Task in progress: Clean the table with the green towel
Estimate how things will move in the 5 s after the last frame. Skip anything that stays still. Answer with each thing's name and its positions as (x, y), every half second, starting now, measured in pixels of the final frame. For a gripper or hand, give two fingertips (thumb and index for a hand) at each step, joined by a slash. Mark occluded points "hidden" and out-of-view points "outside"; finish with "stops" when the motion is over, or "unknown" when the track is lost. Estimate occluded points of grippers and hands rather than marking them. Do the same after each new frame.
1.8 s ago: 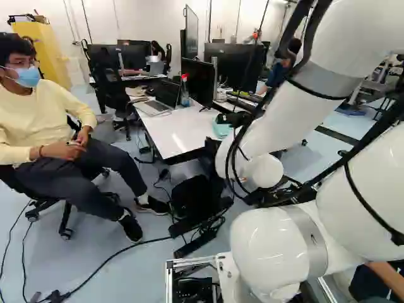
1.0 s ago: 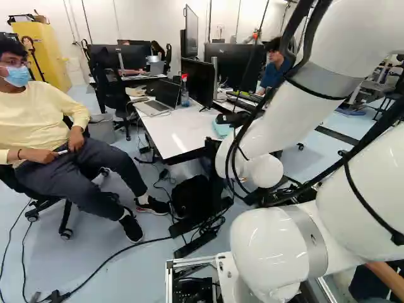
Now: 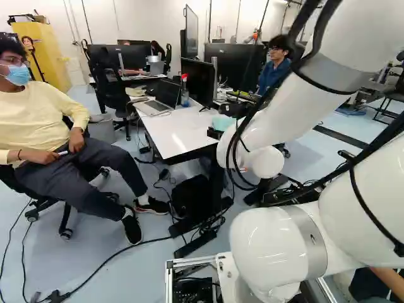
hand on the right: (69, 146)/(72, 151) (69, 146)/(72, 151) (69, 147)/(72, 152) (69, 147)/(72, 152) (69, 147)/(72, 152) (69, 147)/(72, 152) (69, 147)/(72, 152) (69, 147)/(72, 152) (53, 124)/(52, 126) (27, 91)/(22, 86) (26, 89)/(21, 84)
robot's right gripper: (211, 128)/(238, 127) (216, 121)/(243, 122) (220, 115)/(247, 116) (224, 111)/(250, 112) (224, 111)/(248, 113) (224, 113)/(246, 114) (223, 115)/(245, 117) (221, 118)/(243, 119) (219, 120)/(240, 121) (218, 123)/(239, 124) (218, 124)/(239, 125)

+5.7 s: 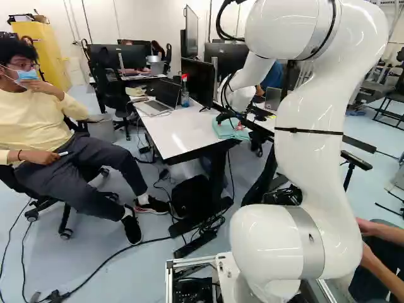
green towel: (230, 128) (230, 128) (229, 128) (228, 128) (228, 128) (228, 128) (229, 128) (229, 126) (229, 123) (230, 120) (230, 117)
hand on the right: (24, 86)/(20, 80) (29, 84)/(25, 74) (32, 85)/(29, 76) (33, 86)/(33, 80) (37, 83)/(37, 77) (40, 79)/(39, 72) (40, 79)/(39, 72) (39, 79)/(37, 72) (38, 79)/(35, 72) stops
robot's right gripper: (219, 124)/(237, 125) (221, 124)/(235, 125) (223, 124)/(232, 125) (226, 125)/(230, 125) (227, 125)/(229, 125) (227, 125)/(229, 125) (227, 122)/(229, 123) (228, 118)/(229, 118) (229, 114)/(230, 114) (230, 110)/(231, 110) (230, 107)/(232, 107)

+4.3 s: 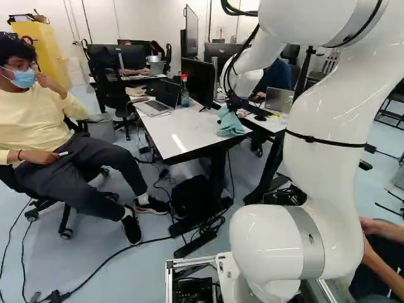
green towel: (230, 122) (230, 118) (230, 114) (228, 110) (223, 105) (220, 106) (217, 109) (214, 112) (211, 113) (207, 115) (204, 115)
robot's right gripper: (229, 112)/(231, 112) (230, 108)/(232, 108) (230, 104)/(231, 104) (228, 100)/(229, 100) (222, 93)/(224, 94) (219, 95)/(220, 95) (215, 99)/(216, 99) (212, 101)/(214, 101) (209, 102)/(210, 102) (205, 103)/(207, 103) (202, 103)/(203, 103)

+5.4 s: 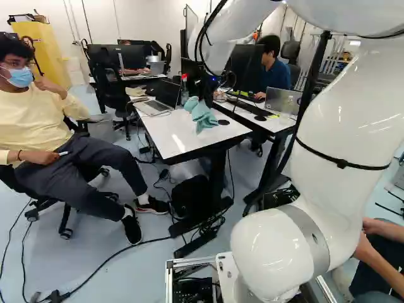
green towel: (201, 114) (198, 111) (195, 109) (193, 109) (192, 111) (192, 115) (192, 118) (191, 122) (191, 124) stops
hand on the right: (35, 83)/(33, 78) (35, 82)/(33, 75) (35, 82)/(33, 75) (35, 82)/(33, 74) (34, 84)/(28, 72) (33, 85)/(29, 74) (33, 85)/(27, 74) stops
robot's right gripper: (199, 102)/(201, 102) (196, 100)/(198, 100) (193, 98)/(194, 98) (191, 98)/(192, 98) (190, 101)/(192, 100) (190, 105)/(191, 104) (189, 109)/(191, 109) (189, 111)/(190, 111) (189, 115)/(190, 115) (189, 119)/(190, 119) (189, 119)/(190, 119)

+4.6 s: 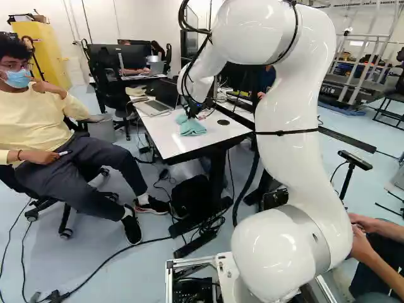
robot's right gripper: (189, 119)/(190, 119) (189, 120)/(190, 120) (189, 122)/(190, 122) (190, 125)/(191, 125) (189, 126)/(191, 125) (183, 124)/(184, 124) (185, 121)/(186, 121) (193, 122)/(194, 122) (195, 126)/(196, 125) (188, 127)/(190, 126) (183, 123)/(185, 123)

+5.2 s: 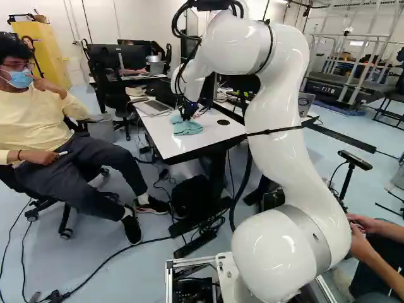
green towel: (186, 126) (192, 125) (194, 126) (194, 128) (195, 129) (196, 129) (197, 132) (198, 134) (199, 136) (200, 136) (206, 134)
robot's right gripper: (184, 122)/(185, 122) (191, 121)/(192, 121) (193, 124)/(194, 124) (193, 126)/(194, 125) (193, 120)/(194, 120) (193, 119)/(195, 118) (194, 122)/(195, 122) (196, 126)/(197, 126) (197, 126)/(199, 126) (200, 125)/(202, 125) (208, 123)/(209, 123)

